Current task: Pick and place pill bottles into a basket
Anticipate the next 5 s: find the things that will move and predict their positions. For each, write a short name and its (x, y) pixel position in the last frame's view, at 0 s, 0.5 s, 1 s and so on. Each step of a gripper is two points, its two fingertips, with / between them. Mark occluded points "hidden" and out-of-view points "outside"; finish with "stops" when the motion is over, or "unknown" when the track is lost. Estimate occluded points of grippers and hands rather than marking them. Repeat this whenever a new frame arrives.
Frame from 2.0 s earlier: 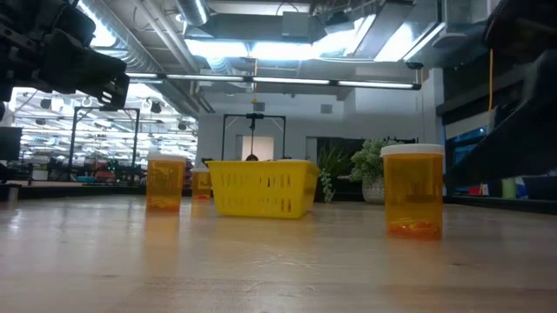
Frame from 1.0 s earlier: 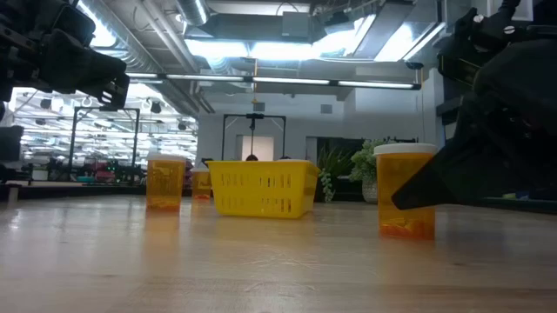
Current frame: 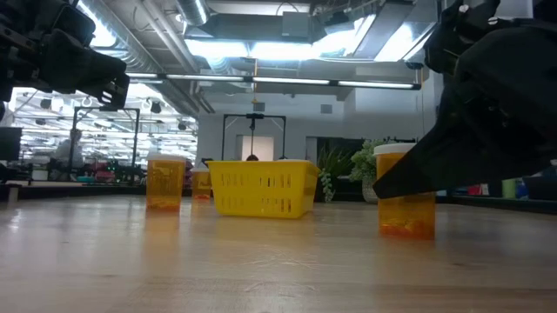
amber pill bottle with white cap: (406, 191) (406, 191) (403, 185) (397, 71) (399, 10) (365, 26) (323, 57) (303, 60) (294, 74) (286, 112) (284, 132)
robot's right gripper: (370, 192)/(384, 192) (372, 192)/(383, 193) (374, 192)/(382, 193) (364, 67)/(368, 93) outside/(373, 14) (354, 4)/(356, 31) (305, 54)/(308, 69) (286, 57)/(286, 71) (277, 63)/(279, 75) (270, 114)/(274, 122) (261, 153)/(266, 157)

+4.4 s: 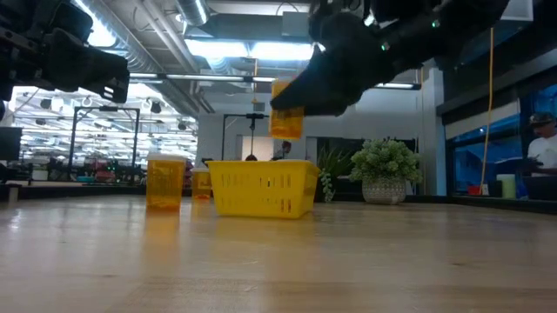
amber pill bottle with white cap: (286, 108) (285, 128) (283, 148) (282, 161) (285, 164) (286, 177) (286, 184) stops
robot's right gripper: (270, 105)/(274, 113) (261, 149)/(266, 153) (265, 161)/(270, 163) (266, 162)/(271, 165) (269, 168)/(274, 170) (267, 166)/(274, 168) (269, 169)/(274, 169) (267, 149)/(270, 150) (285, 79)/(288, 88) (330, 68)/(331, 76) (352, 88)/(352, 92)

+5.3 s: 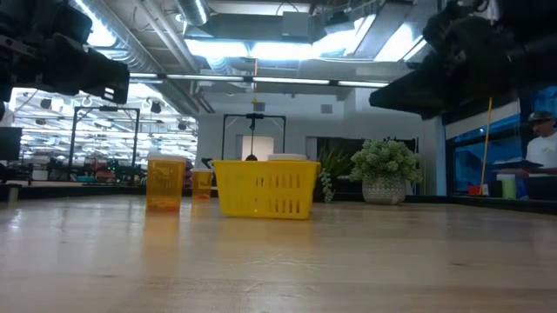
robot's left gripper: (125, 70)/(125, 70) (147, 94)/(147, 93) (157, 105)/(156, 103) (157, 118)/(157, 113) (154, 118)/(159, 114) (148, 137)/(157, 136) (156, 147)/(166, 149) (178, 152)/(187, 155) (181, 167)/(191, 170) (196, 176)/(207, 179) (199, 173)/(212, 176)
robot's right gripper: (368, 97)/(367, 100) (372, 113)/(372, 113) (368, 123)/(368, 124) (368, 125)/(368, 125) (368, 126)/(368, 126) (366, 127)/(366, 128) (363, 137)/(364, 137) (361, 141)/(361, 141) (361, 141)/(361, 141) (361, 141)/(361, 141) (366, 156)/(367, 156)

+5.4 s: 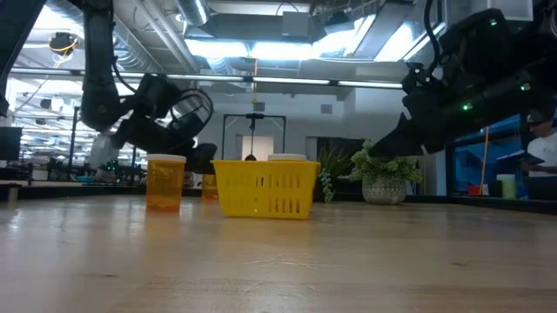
amber pill bottle with white cap: (211, 184) (211, 184) (210, 184) (209, 184) (209, 184) (211, 184) (218, 161) (211, 136) (204, 115) (196, 97) (201, 87)
robot's left gripper: (207, 170)/(220, 172) (203, 178)/(216, 182) (202, 174)/(217, 178) (203, 177)/(215, 180) (206, 178)/(216, 180) (209, 177)/(217, 180) (217, 155)/(224, 156) (220, 133)/(220, 130) (205, 108)/(202, 101) (200, 92)/(191, 82) (209, 69)/(200, 59)
robot's right gripper: (365, 153)/(365, 153) (365, 153)/(365, 153) (365, 153)/(365, 153) (365, 153)/(365, 153) (366, 155)/(366, 156) (371, 164)/(371, 165) stops

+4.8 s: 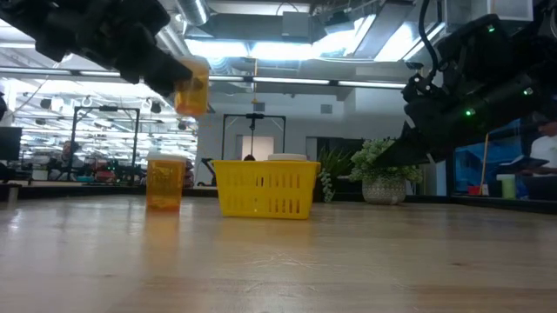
amber pill bottle with white cap: (191, 86) (216, 88) (241, 91) (258, 106) (264, 141) (264, 153) (261, 158) (261, 163) (265, 168) (267, 173) (265, 177)
robot's left gripper: (201, 85)/(191, 75) (221, 62)/(214, 51) (255, 73)/(252, 65) (261, 100)/(256, 95) (268, 137)/(264, 135) (268, 151)/(264, 150) (265, 155)/(261, 154) (265, 163)/(260, 164) (271, 164)/(268, 165) stops

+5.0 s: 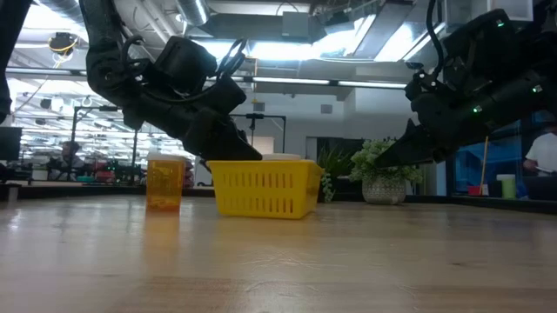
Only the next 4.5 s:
amber pill bottle with white cap: (281, 184) (244, 178) (234, 179) (242, 180) (248, 181) (251, 182) stops
yellow plastic basket: (266, 189) (256, 176) (254, 177) (261, 178) (266, 181) (268, 185) stops
robot's left gripper: (270, 166)/(268, 166) (265, 173)/(262, 173) (265, 173)/(263, 173) (270, 178)/(268, 179) (275, 177)/(272, 178) (277, 171)/(273, 175) (278, 164)/(273, 169) (274, 167)/(269, 172) stops

